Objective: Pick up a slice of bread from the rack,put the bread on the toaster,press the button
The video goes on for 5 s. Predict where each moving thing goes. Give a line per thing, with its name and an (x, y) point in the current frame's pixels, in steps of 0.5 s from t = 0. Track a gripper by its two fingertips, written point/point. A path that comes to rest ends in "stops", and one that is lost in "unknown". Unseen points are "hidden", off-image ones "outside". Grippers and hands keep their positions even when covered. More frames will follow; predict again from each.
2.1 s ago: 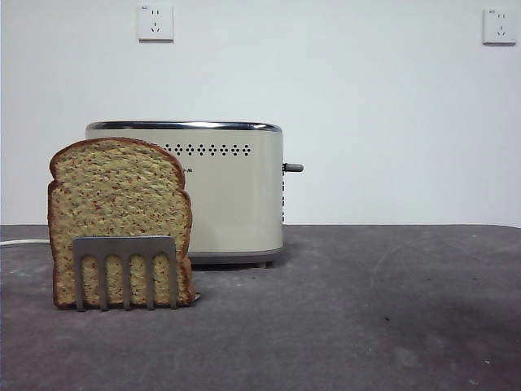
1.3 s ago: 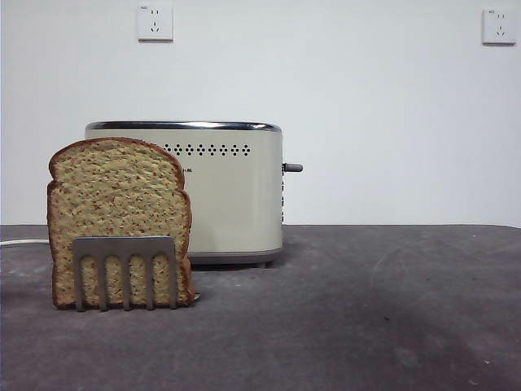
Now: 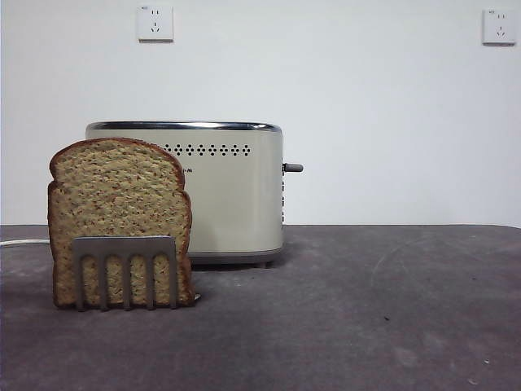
slice of brown bread: (121, 224) (121, 224) (121, 224) (119, 222) (127, 158) (150, 9) (169, 41) (175, 91) (178, 101) (175, 139) (175, 139)
left gripper: outside outside (109, 115)/(106, 103) (127, 185)/(131, 172) (130, 176)/(133, 170) outside outside (181, 68)/(182, 65) (190, 77)/(187, 73) (193, 69)/(190, 65) outside
right gripper: outside outside outside outside outside outside outside outside outside (425, 19)/(421, 15) (339, 62)/(338, 59)

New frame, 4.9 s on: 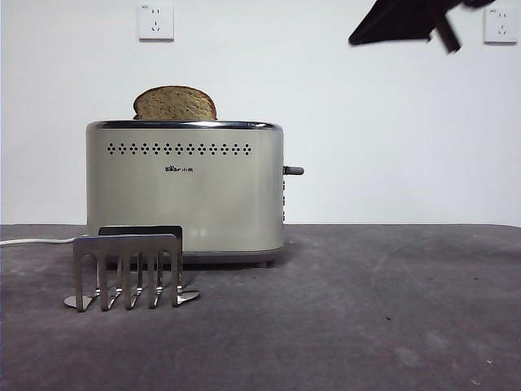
slice of brown bread: (175, 139) (175, 139) (175, 140) (176, 161) (176, 169) (176, 169) (175, 140) (175, 136) stops
grey toaster lever: (294, 171) (294, 171) (294, 172) (294, 192) (294, 203) (294, 204) (293, 173) (293, 168) stops
right gripper: (351, 43)/(349, 40) (311, 110)/(310, 108) (298, 154)/(297, 151) (292, 183)/(290, 180) (291, 197)/(289, 194) (292, 199)/(290, 196) (307, 121)/(306, 118) outside outside outside outside

